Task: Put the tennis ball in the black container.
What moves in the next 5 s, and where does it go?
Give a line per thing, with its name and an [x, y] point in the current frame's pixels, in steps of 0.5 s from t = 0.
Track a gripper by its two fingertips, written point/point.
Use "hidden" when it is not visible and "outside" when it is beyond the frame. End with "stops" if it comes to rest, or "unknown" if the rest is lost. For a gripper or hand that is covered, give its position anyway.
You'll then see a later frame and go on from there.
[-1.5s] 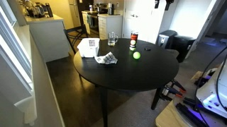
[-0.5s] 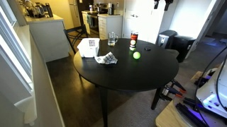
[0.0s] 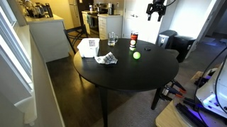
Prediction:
gripper: [159, 22]/[149, 21] [155, 30]/[146, 30] [152, 35]/[144, 35] [147, 37]/[139, 37] [141, 40]/[133, 39] [140, 40]/[133, 40] [138, 44]/[131, 44] [136, 52]/[129, 54] [135, 49]/[129, 53] [137, 51]/[131, 55] [138, 51]/[132, 55]

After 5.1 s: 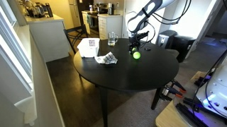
gripper: [138, 51]/[132, 54] [140, 52]/[133, 55] [139, 52]/[133, 55] [137, 51]/[131, 55] [140, 49]/[135, 53] [141, 51]/[136, 55] [140, 51]/[135, 55] [137, 54]/[132, 57] [137, 53]/[132, 56] [137, 55]/[132, 57] [137, 56]/[133, 58]

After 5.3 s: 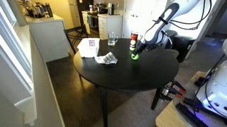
green tennis ball: [135, 56] [134, 50] [135, 39] [143, 31] [141, 28] [138, 26] [137, 29] [136, 31] [134, 30] [132, 27] [134, 28]
gripper: [137, 56]/[133, 57] [135, 50]/[131, 51] [137, 39]/[134, 40] [145, 30]/[141, 33] [146, 28]/[142, 30] [139, 22]/[135, 24] [138, 27]/[134, 30] [138, 30]/[134, 33] [136, 29]/[132, 32] [133, 26]/[129, 29] [136, 27]/[131, 29]

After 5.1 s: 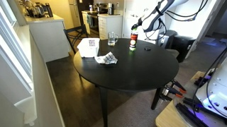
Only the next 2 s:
green tennis ball: [134, 28] [134, 34] stops

